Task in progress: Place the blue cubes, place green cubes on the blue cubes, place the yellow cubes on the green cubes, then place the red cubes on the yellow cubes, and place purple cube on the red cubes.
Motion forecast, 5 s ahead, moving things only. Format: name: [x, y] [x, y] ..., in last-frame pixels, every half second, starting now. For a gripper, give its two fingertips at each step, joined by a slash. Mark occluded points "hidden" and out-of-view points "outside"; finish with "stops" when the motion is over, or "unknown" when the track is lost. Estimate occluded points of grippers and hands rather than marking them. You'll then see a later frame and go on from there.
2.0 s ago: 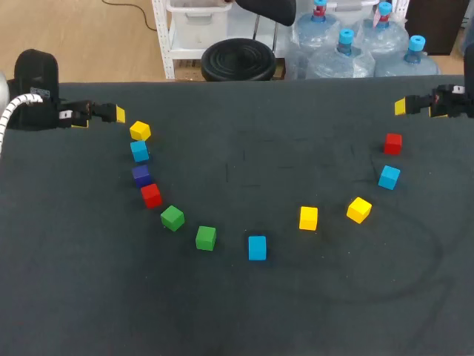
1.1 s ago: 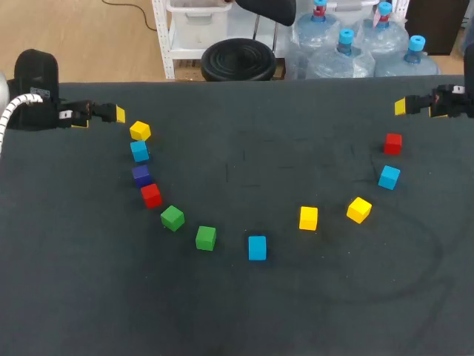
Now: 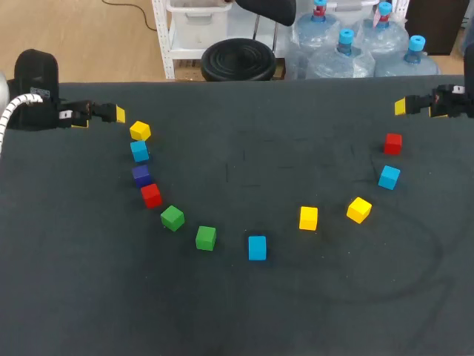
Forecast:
light blue cube: [257, 248] [257, 248] [257, 248] [257, 248] [257, 248] [257, 248] [257, 248] [257, 248] [257, 248] [258, 248] [262, 238]
robot's right gripper: [399, 111]/[431, 114] [361, 140]/[389, 129] [323, 194]/[339, 163] [310, 256]/[304, 212] [299, 252]/[284, 214] [288, 255]/[275, 218] [274, 270]/[274, 229] [265, 264]/[263, 226] [262, 267]/[257, 231] [258, 259]/[254, 238] [260, 250]/[257, 237]

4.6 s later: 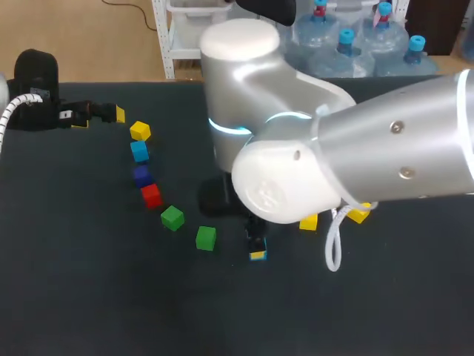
light blue cube: [258, 248] [264, 232] [275, 205] [295, 187] [291, 180] [287, 172] stops
robot's right gripper: [258, 257]/[254, 241] [260, 244]/[257, 232] [274, 210]/[271, 198] [297, 193]/[293, 182] [292, 188]/[289, 178] [289, 177]/[286, 167] [286, 177]/[285, 168] [286, 181]/[284, 168] [290, 167]/[280, 142] [330, 151]/[303, 128] [374, 171]/[344, 148]

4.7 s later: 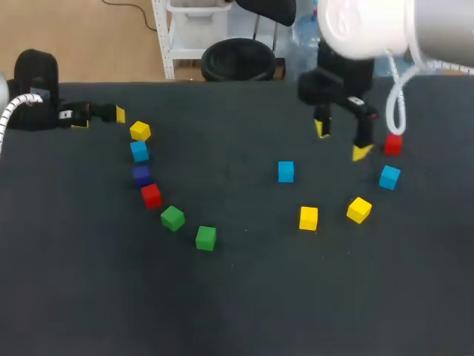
light blue cube: [389, 177] [389, 177] [389, 177] [389, 177] [389, 177] [389, 177] [388, 176] [385, 172] [354, 160] [322, 154] [317, 157]
robot's right gripper: [354, 156]/[324, 135] [388, 178]/[360, 154] [400, 194]/[387, 167] [393, 199]/[400, 172] [402, 191]/[409, 164] [389, 184]/[394, 155] [387, 186]/[392, 160] [383, 178]/[385, 169] [355, 164]/[354, 154] [319, 158]/[316, 148] [316, 162]/[314, 153]

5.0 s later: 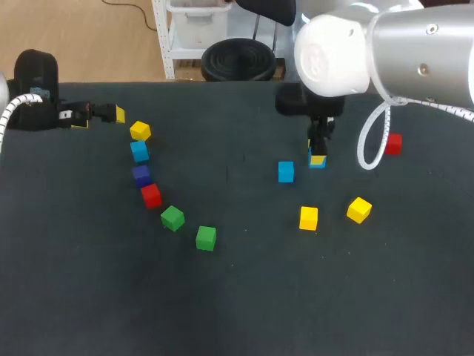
light blue cube: [317, 157] [313, 172] [309, 171] [306, 169] stops
robot's right gripper: [316, 162]/[314, 153] [312, 177]/[310, 168] [311, 179]/[310, 170] [307, 174]/[307, 165] [303, 174]/[303, 165] [305, 175]/[304, 166] [304, 173]/[303, 164] [303, 181]/[301, 160] [299, 161]/[296, 133] [312, 172]/[309, 142] [306, 169]/[305, 155]

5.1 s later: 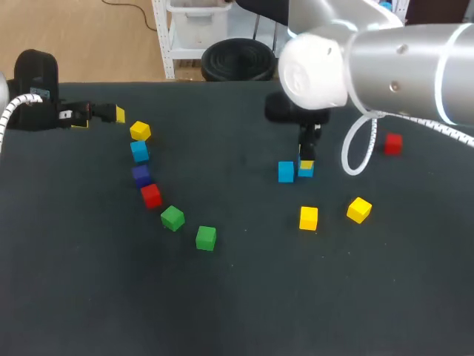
robot's right gripper: [306, 167]/[305, 158] [305, 169]/[304, 161] [307, 171]/[306, 163] [305, 173]/[305, 164] [304, 171]/[303, 163] [304, 171]/[303, 163] [304, 166]/[303, 145] [307, 152]/[300, 122] [297, 119]/[288, 89] [293, 70]/[281, 51] [302, 75]/[289, 59]

